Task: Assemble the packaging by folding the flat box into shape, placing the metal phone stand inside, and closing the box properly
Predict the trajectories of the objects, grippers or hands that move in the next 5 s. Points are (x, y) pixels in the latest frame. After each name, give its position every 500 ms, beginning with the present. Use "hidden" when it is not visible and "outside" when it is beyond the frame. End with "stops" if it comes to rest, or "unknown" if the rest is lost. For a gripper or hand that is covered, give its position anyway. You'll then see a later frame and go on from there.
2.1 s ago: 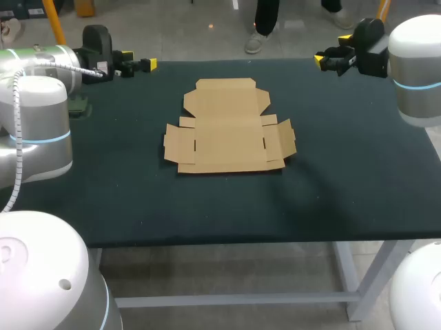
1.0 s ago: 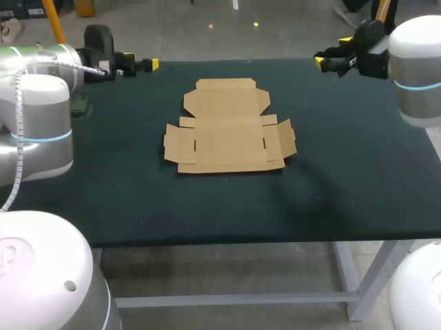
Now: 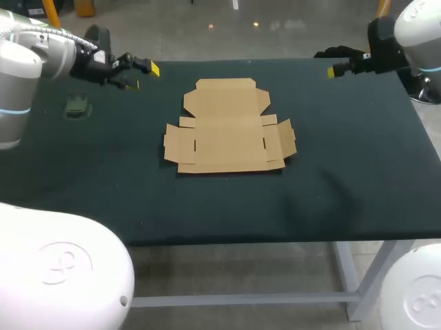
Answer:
brown cardboard box blank: (228, 130) (228, 130) (228, 130) (228, 130) (228, 130) (228, 130) (228, 130) (229, 130) (229, 130) (226, 136) (221, 144)
robot's left gripper: (143, 77) (143, 79) (142, 84) (144, 106) (151, 116) (152, 121) (157, 128) (167, 135) (167, 138) (160, 142) (155, 152)
robot's right gripper: (346, 72) (349, 73) (345, 78) (345, 91) (340, 106) (339, 108) (334, 111) (334, 114) stops

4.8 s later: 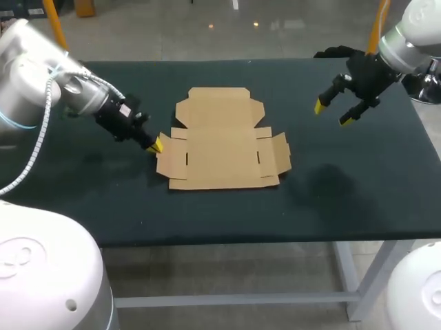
brown cardboard box blank: (222, 143) (220, 146) (219, 148) (219, 149) (219, 152) (219, 158) (218, 162) stops
robot's left gripper: (157, 148) (153, 154) (155, 147) (158, 146) (158, 150) (157, 157) (154, 159) (149, 138) (147, 124) (149, 127) (148, 129)
robot's right gripper: (333, 116) (332, 117) (332, 118) (331, 118) (331, 118) (330, 119) (329, 120) (328, 119) (316, 118) (309, 120) (307, 121)

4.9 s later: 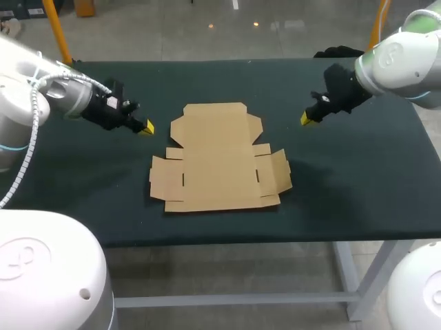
robot's left gripper: (148, 129) (148, 129) (152, 135) (152, 140) (152, 145) (153, 147) (156, 150) (161, 153) (162, 153) stops
robot's right gripper: (307, 121) (307, 121) (297, 127) (285, 134) (279, 142) (275, 144) (274, 145) (274, 147) (272, 147) stops

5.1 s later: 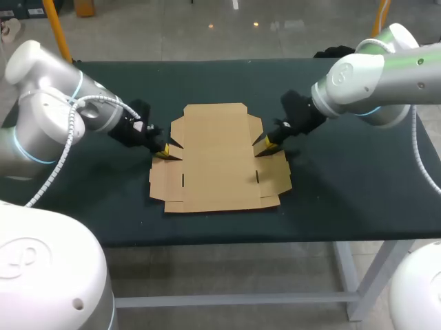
robot's left gripper: (165, 151) (167, 150) (170, 149) (172, 149) (175, 148) (179, 147) (182, 147) (183, 148) (185, 149) (188, 151) (191, 152)
robot's right gripper: (269, 145) (267, 145) (266, 145) (264, 144) (261, 144) (260, 144) (258, 144) (256, 146) (253, 146) stops

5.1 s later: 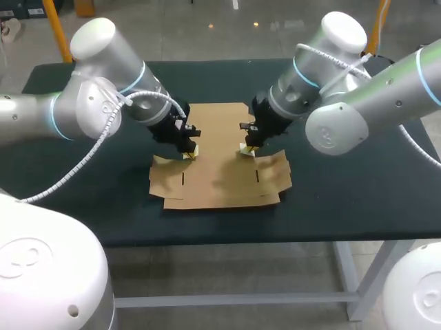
robot's left gripper: (191, 153) (193, 154) (192, 151) (182, 145) (175, 142) (165, 140) (155, 153) (152, 177) (150, 198) (152, 215) (155, 215)
robot's right gripper: (252, 148) (250, 150) (253, 146) (265, 145) (276, 139) (291, 128) (296, 136) (310, 158) (319, 181) (315, 200) (304, 210)

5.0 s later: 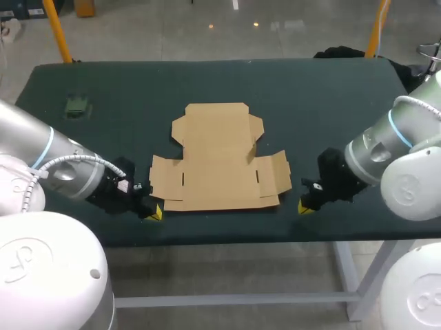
robot's left gripper: (155, 215) (156, 213) (155, 212) (162, 208) (164, 208) (164, 208) (162, 208) (162, 208) (164, 206) (165, 204) (169, 203)
robot's right gripper: (304, 210) (296, 210) (291, 211) (289, 210) (289, 209) (295, 206) (293, 202) (287, 200) (286, 198) (285, 197) (280, 196)

